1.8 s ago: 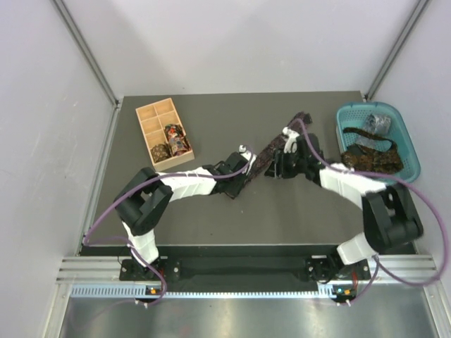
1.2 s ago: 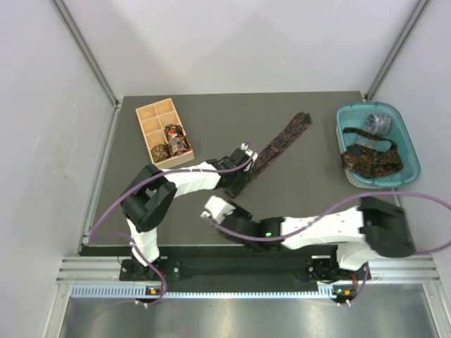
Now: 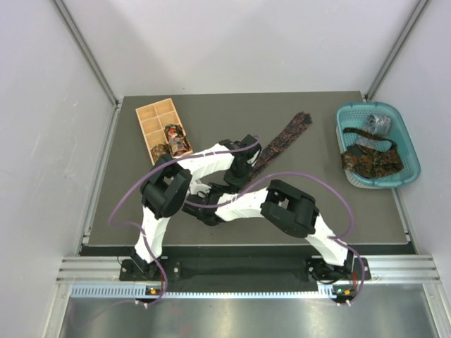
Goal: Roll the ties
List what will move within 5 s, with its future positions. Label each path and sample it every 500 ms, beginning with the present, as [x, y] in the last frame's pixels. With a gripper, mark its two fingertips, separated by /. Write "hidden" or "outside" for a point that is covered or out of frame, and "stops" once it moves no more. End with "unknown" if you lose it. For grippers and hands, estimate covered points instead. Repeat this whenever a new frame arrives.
robot's left gripper: [233, 188]/[239, 191] [232, 187]/[243, 193] [213, 169]/[234, 173] [183, 174]/[201, 165] [189, 170]/[206, 162] [204, 179]/[223, 179] [207, 172]/[228, 176] [207, 171]/[227, 176] [227, 167]/[244, 177] [230, 174]/[245, 187] [233, 175]/[245, 185]
robot's right gripper: [233, 189]/[234, 186] [233, 189]/[233, 188] [231, 191]/[231, 190] [226, 188]/[227, 187] [231, 187]/[232, 186] [234, 185]/[234, 185] [237, 181]/[238, 181] stops

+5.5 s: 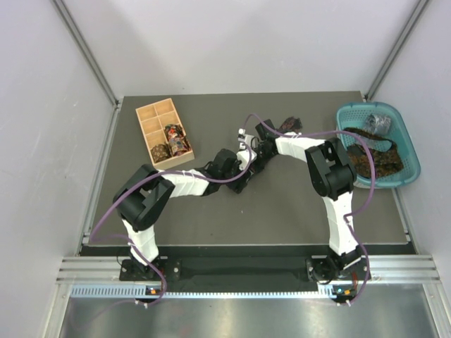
robot's left gripper: [236, 175]/[246, 184] [238, 178]/[245, 185] [239, 179]/[245, 185] [240, 179]/[245, 185] [240, 180]/[245, 185] [240, 179]/[245, 184] [246, 177]/[251, 182] [247, 176]/[252, 181] [246, 176]/[251, 181] [246, 177]/[251, 181] [241, 176]/[252, 185]
robot's right gripper: [239, 180]/[239, 180] [239, 181]/[240, 181] [240, 181]/[243, 181] [247, 177]/[252, 177] [268, 167]/[273, 166] [242, 203]/[250, 195] [215, 207]/[221, 197] [237, 190]/[241, 182] [240, 185]/[243, 177] [245, 181]/[247, 178] [245, 182]/[246, 179]

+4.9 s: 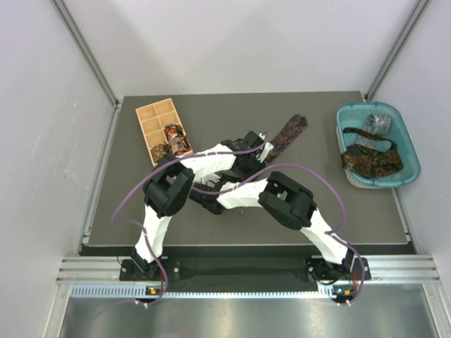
dark paisley tie: [271, 151] [263, 155] [255, 159] [248, 162] [249, 161] [251, 160] stops
robot's left gripper: [243, 176]/[252, 184] [224, 149]/[246, 158] [197, 153]/[217, 148] [192, 155]/[211, 147] [190, 166]/[209, 159] [203, 172]/[223, 172] [216, 178]/[236, 185] [215, 176]/[234, 185] [221, 176]/[238, 188] [227, 179]/[237, 187] [229, 180]/[240, 189]
robot's right gripper: [245, 182]/[246, 179] [243, 185]/[245, 182] [230, 191]/[233, 187] [226, 193]/[228, 191] [227, 188]/[228, 187] [234, 182]/[236, 182] [234, 182]/[236, 181] [231, 183]/[233, 183] stops

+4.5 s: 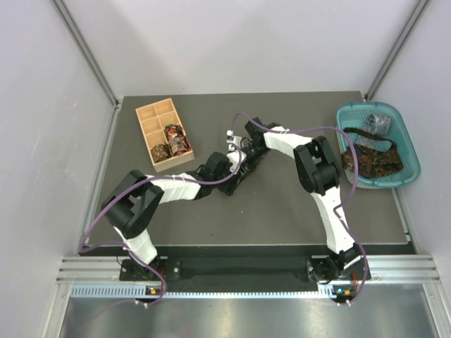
robot's right gripper: [231, 183]/[233, 183] [231, 183]/[233, 183] [232, 184]/[234, 184] [231, 182]/[235, 182] [234, 180]/[237, 180] [240, 175]/[244, 175] [260, 167]/[264, 167] [245, 196]/[251, 190] [214, 207]/[218, 196] [227, 189]/[231, 179] [230, 184]/[233, 177]

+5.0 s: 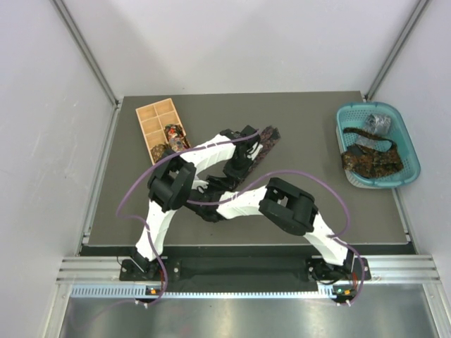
dark paisley tie: [252, 159] [252, 159] [252, 159] [250, 159] [243, 160] stops
robot's left gripper: [232, 182]/[238, 185] [232, 181]/[238, 185] [229, 173]/[245, 183] [195, 154]/[217, 153] [168, 168]/[188, 158] [179, 177]/[198, 169] [200, 175]/[220, 176] [208, 174]/[228, 178] [216, 167]/[235, 175] [225, 169]/[243, 179] [226, 169]/[239, 177]
robot's right gripper: [230, 184]/[233, 177] [232, 182]/[233, 179] [231, 184]/[232, 181] [230, 185]/[232, 182] [222, 187]/[225, 184] [224, 182]/[226, 180] [226, 179]/[227, 178] [230, 175]/[232, 174] stops

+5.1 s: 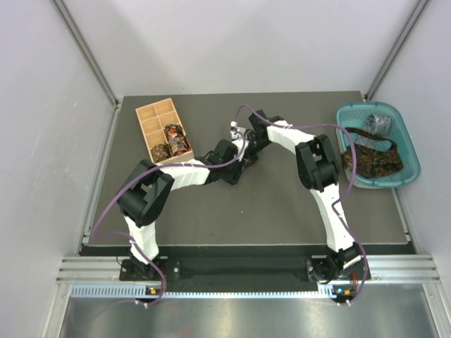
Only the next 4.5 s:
robot's right gripper: [233, 174]/[235, 174] [232, 173]/[235, 173] [231, 173]/[234, 172] [232, 170]/[237, 169] [245, 165]/[252, 163] [260, 160]/[270, 158] [232, 195]/[241, 184] [222, 197]/[228, 184] [224, 185]/[229, 173] [228, 181]/[231, 173]

